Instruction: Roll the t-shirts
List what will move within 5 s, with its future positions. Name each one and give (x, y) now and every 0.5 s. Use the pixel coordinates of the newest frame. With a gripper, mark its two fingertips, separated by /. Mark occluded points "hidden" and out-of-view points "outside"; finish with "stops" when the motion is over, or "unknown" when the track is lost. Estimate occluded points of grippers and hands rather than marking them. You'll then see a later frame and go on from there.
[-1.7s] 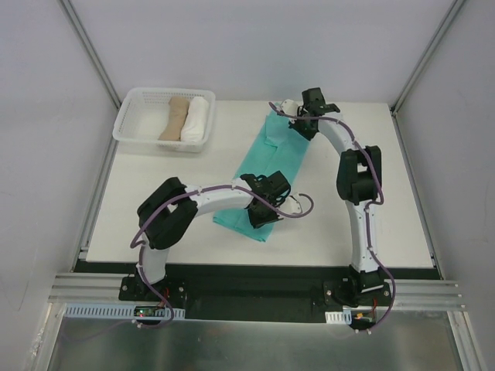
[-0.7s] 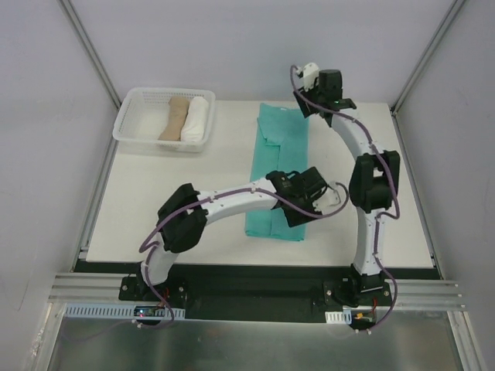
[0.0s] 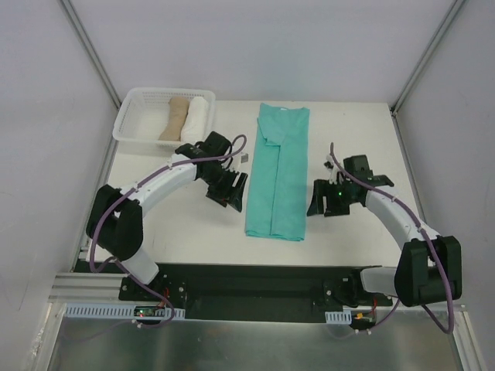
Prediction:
teal t-shirt: (279, 172) (279, 172) (279, 172) (279, 172) (280, 172) (281, 167) (281, 161) (281, 156) stops
robot's left gripper: (228, 204)/(241, 209) (238, 227)/(247, 226) (244, 230)/(251, 229) (249, 231)/(251, 230) (251, 227)/(252, 227) (253, 219)/(254, 219) (252, 209)/(253, 209) (253, 198)/(253, 198) (248, 191)/(253, 190) (240, 193)/(243, 194) (256, 194)/(257, 195)
robot's right gripper: (307, 213)/(324, 213) (301, 236)/(314, 242) (298, 232)/(306, 237) (299, 237)/(300, 238) (300, 231)/(300, 231) (303, 220)/(303, 220) (305, 214)/(305, 215) (306, 201)/(306, 201) (303, 195)/(305, 196) (306, 188)/(310, 188) (296, 195)/(298, 196)

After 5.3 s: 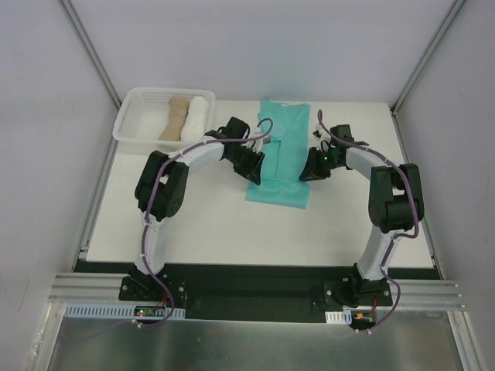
teal t-shirt: (281, 155) (281, 155) (281, 155) (281, 161) (279, 171) (278, 170) (277, 171) (276, 174) (277, 175) (279, 177) (281, 180)
robot's left gripper: (255, 181)/(260, 184) (259, 200)/(256, 214) (260, 198)/(258, 205) (263, 203)/(263, 203) (270, 220)/(270, 221) (270, 216)/(270, 216) (267, 215)/(267, 215) (247, 213)/(250, 218) (250, 211)/(253, 225) (259, 213)/(261, 223) (257, 224)/(257, 224)
robot's right gripper: (299, 179)/(302, 179) (298, 180)/(301, 180) (300, 179)/(303, 180) (309, 177)/(319, 173) (299, 230)/(302, 213) (295, 238)/(296, 219) (290, 227)/(291, 216) (290, 225)/(290, 224) (290, 223)/(290, 223) (293, 227)/(293, 226) (294, 227)/(295, 226)

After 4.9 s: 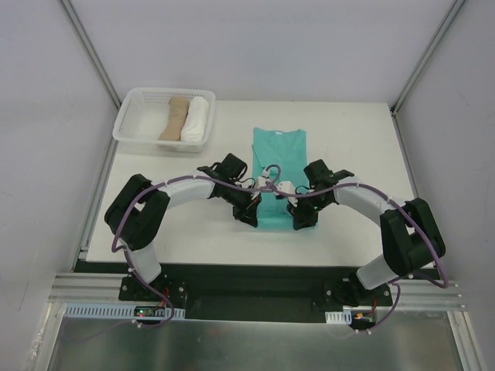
teal t-shirt: (281, 180) (281, 183) (280, 184) (281, 183) (281, 182) (281, 181) (278, 186) (276, 187) (273, 186) (269, 185) (270, 198)
robot's left gripper: (258, 224)/(258, 224) (255, 214)/(255, 214) (254, 204)/(255, 205) (240, 201)/(244, 212) (258, 210)/(255, 226) (263, 208)/(258, 221) (258, 219)/(258, 220) (263, 220)/(263, 221) (261, 221)/(262, 222) (258, 219)/(258, 220) (257, 220)/(257, 220)
robot's right gripper: (294, 228)/(295, 227) (292, 226)/(292, 225) (292, 219)/(292, 219) (290, 218)/(290, 218) (289, 216)/(290, 216) (289, 215)/(290, 215) (301, 191)/(306, 193) (306, 218)/(315, 193) (293, 242)/(295, 215) (290, 229)/(290, 217) (293, 232)/(293, 231)

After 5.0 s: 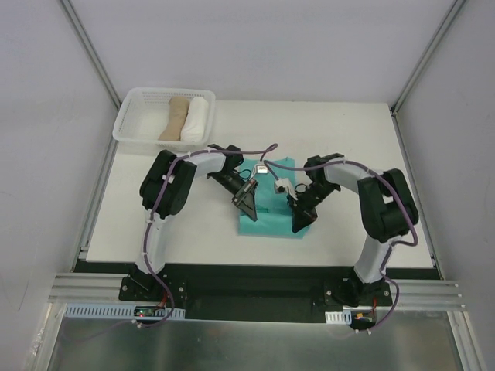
teal t-shirt: (270, 199) (269, 198) (268, 196) (268, 192) (271, 190) (268, 192) (263, 196) (258, 196) (256, 198) (260, 213) (262, 223)
robot's left gripper: (257, 218)/(257, 218) (254, 216)/(254, 216) (238, 202)/(241, 210) (256, 213)/(254, 228) (253, 215)/(253, 217) (256, 219)/(255, 221) (256, 224)/(256, 224) (258, 224)/(258, 224) (254, 222)/(254, 223) (251, 226)/(251, 226) (247, 240)/(248, 240)
robot's right gripper: (294, 231)/(293, 230) (291, 228)/(291, 227) (289, 224)/(289, 224) (287, 221)/(287, 221) (286, 221)/(287, 221) (321, 188)/(336, 173) (299, 243)/(302, 218) (286, 236)/(283, 210) (279, 218)/(279, 215) (286, 232)/(285, 230) (284, 244)/(283, 243)

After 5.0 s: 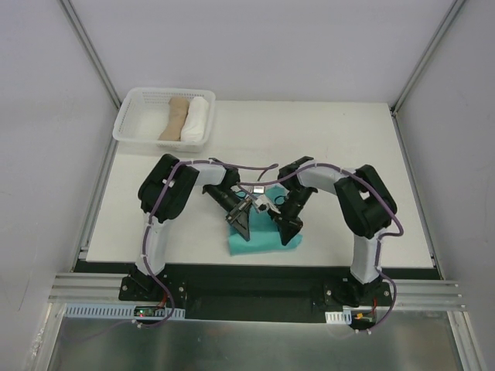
teal t-shirt: (262, 223) (256, 218) (255, 212) (254, 210) (255, 210) (256, 206) (260, 205) (257, 210) (255, 211) (256, 217) (260, 231)
robot's left gripper: (247, 240)/(248, 240) (234, 225)/(236, 225) (218, 202)/(221, 215) (241, 218)/(238, 235) (244, 224)/(240, 240) (246, 227)/(245, 229) (247, 222)/(247, 224) (251, 224)/(251, 225) (251, 223)/(250, 225) (250, 223)/(250, 224) (246, 233)/(246, 233)
robot's right gripper: (284, 244)/(283, 243) (276, 236)/(276, 235) (273, 230)/(274, 231) (273, 230)/(274, 230) (273, 230)/(273, 230) (281, 208)/(287, 207) (315, 175)/(330, 155) (289, 237)/(290, 210) (280, 240)/(277, 214) (277, 225)/(276, 221) (280, 235)/(279, 232)

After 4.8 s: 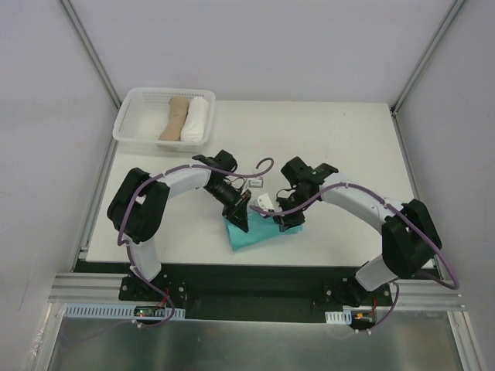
teal t-shirt: (261, 229) (258, 236) (256, 238) (251, 231) (251, 230) (250, 228) (248, 224) (249, 226) (247, 227) stops
robot's left gripper: (247, 230)/(247, 231) (242, 240)/(243, 240) (219, 222)/(224, 223) (223, 210)/(227, 231) (237, 227)/(235, 248) (236, 240)/(235, 242) (232, 238)/(232, 240) (236, 239)/(236, 240) stops
robot's right gripper: (281, 230)/(280, 227) (277, 238)/(275, 236) (276, 239)/(274, 238) (267, 233)/(267, 232) (265, 232)/(265, 231) (263, 230)/(266, 228) (299, 208)/(306, 184) (279, 246)/(273, 219) (275, 238)/(269, 211) (278, 242)/(269, 216) (266, 244)/(255, 219)

